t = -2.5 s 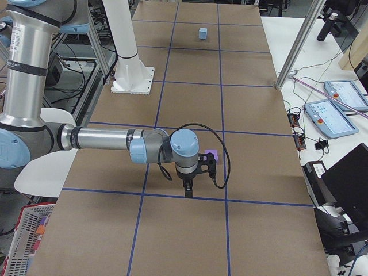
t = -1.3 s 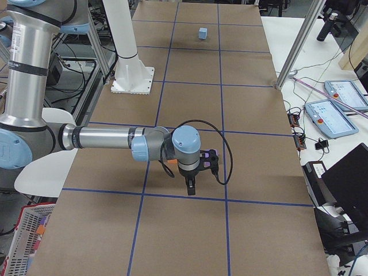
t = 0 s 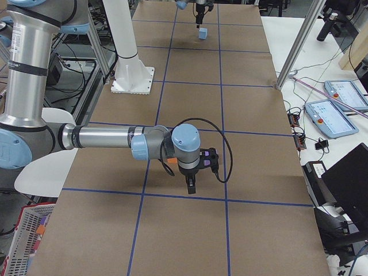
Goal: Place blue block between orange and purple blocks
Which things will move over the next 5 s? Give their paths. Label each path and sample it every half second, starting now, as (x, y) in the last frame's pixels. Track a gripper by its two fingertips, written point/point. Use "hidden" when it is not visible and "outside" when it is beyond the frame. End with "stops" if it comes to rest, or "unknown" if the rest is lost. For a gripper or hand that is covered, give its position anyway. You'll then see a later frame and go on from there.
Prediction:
light blue block: (203, 33) (203, 33) (203, 33) (204, 38) (205, 49) (206, 59) (203, 74) (201, 78) (200, 80) hidden hidden
robot's left gripper: (201, 26)/(198, 29) (203, 28)/(200, 32) (203, 31)/(200, 36) (203, 34)/(201, 38) (207, 38)/(206, 41) (205, 58)/(204, 62) (201, 74)/(201, 79) (198, 78)/(198, 84) (205, 67)/(202, 75) (217, 42)/(213, 47) (223, 17)/(219, 22)
robot's right gripper: (190, 170)/(192, 190) (190, 170)/(192, 190) (189, 171)/(191, 191) (189, 171)/(191, 191) (188, 171)/(190, 191) (189, 170)/(191, 190) (189, 170)/(191, 190) (191, 169)/(194, 189) (195, 164)/(200, 183) (200, 148)/(205, 166) (203, 119)/(207, 135)

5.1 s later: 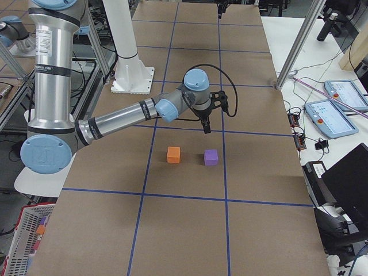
light blue block: hidden hidden (200, 80) (200, 80) (200, 80) (200, 80) (203, 81) (205, 85) (202, 106) (199, 127) (197, 143)
robot's left gripper: (223, 14)/(219, 20) (216, 1)/(212, 6) outside outside stops
robot's right gripper: (204, 115)/(208, 131) (203, 85)/(204, 98) (198, 70)/(197, 80) (200, 69)/(199, 79) (200, 73)/(199, 82) (200, 77)/(200, 86) (201, 79)/(201, 84) (208, 84)/(208, 90) (209, 100)/(210, 107) (201, 126)/(202, 134) (196, 140)/(196, 149)

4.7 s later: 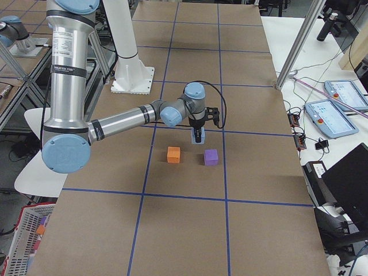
light blue block: (198, 136) (197, 147) (195, 153) (194, 155) (194, 156) (194, 156) (194, 156) hidden hidden hidden hidden
robot's right gripper: (198, 133)/(199, 142) (197, 144)/(197, 153) (197, 151)/(197, 161) (194, 152)/(194, 162) (193, 149)/(194, 163) (200, 151)/(201, 167) (199, 172)/(202, 191) stops

